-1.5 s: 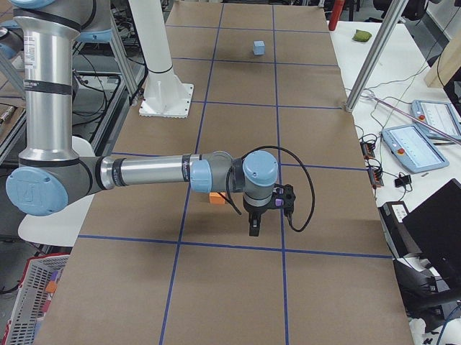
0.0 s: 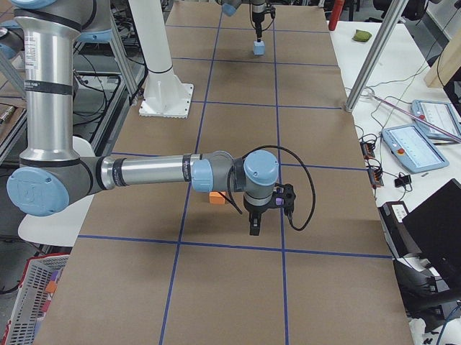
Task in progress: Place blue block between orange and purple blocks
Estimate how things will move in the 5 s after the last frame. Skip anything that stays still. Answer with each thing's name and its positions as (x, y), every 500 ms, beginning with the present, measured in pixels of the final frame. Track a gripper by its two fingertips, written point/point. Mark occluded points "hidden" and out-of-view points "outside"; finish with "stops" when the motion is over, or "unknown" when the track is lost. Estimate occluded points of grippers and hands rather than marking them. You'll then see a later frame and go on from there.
light blue block: (259, 47) (259, 47) (260, 46) (262, 44) (263, 51) (263, 67) (264, 83) (262, 91) (259, 97) (257, 101) (257, 101)
robot's left gripper: (257, 34)/(259, 42) (258, 39)/(259, 47) (258, 43)/(258, 51) (259, 45)/(259, 50) (264, 40)/(265, 45) (264, 53)/(264, 57) (262, 79)/(262, 85) (260, 94)/(259, 100) (257, 97)/(256, 104) (260, 89)/(259, 99) (271, 64)/(271, 73)
robot's right gripper: (255, 205)/(254, 230) (255, 205)/(254, 230) (255, 205)/(254, 230) (255, 205)/(254, 230) (255, 203)/(255, 228) (258, 194)/(257, 219) (258, 193)/(257, 217) (270, 177)/(269, 201) (283, 141)/(282, 164) (285, 107)/(284, 128) (275, 75)/(274, 92)

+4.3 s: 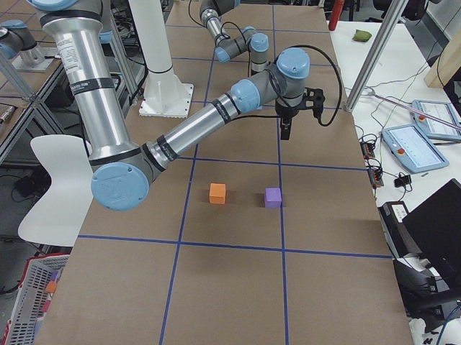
light blue block: (257, 101) (257, 101) (257, 101) (257, 101) (257, 101) (257, 101) (257, 100) (257, 98) (257, 95) (262, 104) (262, 137)
robot's left gripper: (258, 93)/(257, 103) (268, 72)/(269, 81) (271, 45)/(270, 54) (270, 25)/(267, 34) (270, 23)/(267, 32) (270, 24)/(267, 33) (270, 24)/(267, 33) (270, 24)/(267, 33) (270, 24)/(267, 33) (270, 22)/(267, 31) (272, 12)/(268, 20)
robot's right gripper: (285, 118)/(284, 139) (280, 82)/(279, 101) (268, 65)/(267, 79) (266, 74)/(264, 85) (261, 85)/(261, 96) (259, 93)/(259, 104) (256, 96)/(257, 107) (257, 99)/(257, 107) (257, 91)/(257, 98) (262, 96)/(262, 104) (262, 136)/(263, 146)

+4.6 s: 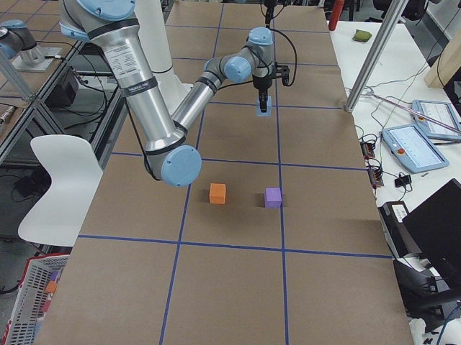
light blue block: (264, 107) (261, 145) (258, 180) (253, 185) (247, 190) (244, 193) stops
robot's left gripper: (270, 20)/(267, 29) (272, 10)/(267, 18) (271, 8)/(267, 16) (271, 8)/(267, 16) (272, 8)/(267, 16) (272, 8)/(267, 16) (272, 8)/(267, 17) (272, 9)/(267, 17) (272, 9)/(268, 17) (273, 6)/(269, 14) outside
robot's right gripper: (264, 102)/(264, 111) (260, 146)/(262, 156) (258, 175)/(260, 186) (253, 183)/(255, 194) (247, 188)/(248, 199) (244, 189)/(244, 199) (244, 189)/(244, 200) (243, 190)/(244, 200) (244, 184)/(244, 201) (254, 165)/(255, 184) (265, 173)/(269, 195)

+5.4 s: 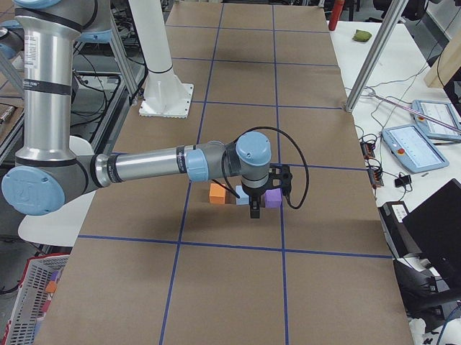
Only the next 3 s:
robot's right gripper: (253, 190)/(253, 215) (253, 196)/(251, 221) (254, 198)/(252, 223) (252, 202)/(250, 227) stops

